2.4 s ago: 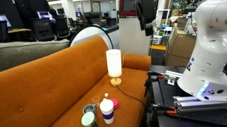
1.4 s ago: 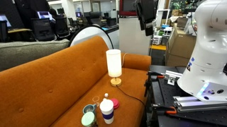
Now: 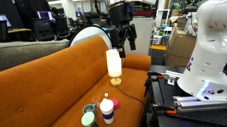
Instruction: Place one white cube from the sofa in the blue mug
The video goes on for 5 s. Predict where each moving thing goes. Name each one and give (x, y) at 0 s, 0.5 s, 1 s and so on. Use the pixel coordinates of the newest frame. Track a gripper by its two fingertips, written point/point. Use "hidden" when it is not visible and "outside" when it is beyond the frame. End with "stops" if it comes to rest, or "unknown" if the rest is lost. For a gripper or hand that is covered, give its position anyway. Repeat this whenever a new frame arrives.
gripper: (133, 50)/(123, 57) (131, 52)/(120, 59) (119, 70)/(106, 76) (118, 72)/(104, 78) (118, 73)/(104, 78) (113, 80)/(101, 83) (112, 83)/(100, 84) (112, 83)/(100, 84) (111, 86)/(101, 85) (110, 88)/(100, 86) (110, 89)/(100, 87)

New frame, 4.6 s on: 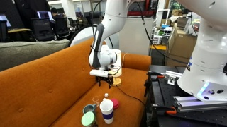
small white cube: (106, 95) (106, 95) (106, 95) (106, 95) (106, 95) (106, 95) (106, 95) (103, 94) (98, 93) (93, 91) (89, 91)
gripper: (110, 88)/(100, 86) (109, 89)/(100, 87) (108, 95)/(101, 92) (108, 96)/(102, 92) (108, 97)/(103, 93) (107, 96)/(104, 94) (107, 96)/(105, 94) (104, 95)/(102, 94) (100, 89)/(98, 87) (93, 88)/(90, 87) (90, 92)/(87, 91)

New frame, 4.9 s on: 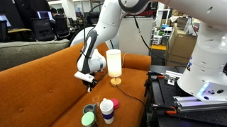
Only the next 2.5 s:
small white cube: (89, 90) (87, 95) (87, 100) (88, 106) hidden hidden
gripper: (91, 91)/(88, 90) (89, 95)/(86, 94) (89, 101)/(85, 101) (90, 106)/(86, 107) (91, 105)/(82, 107) (92, 101)/(81, 103)

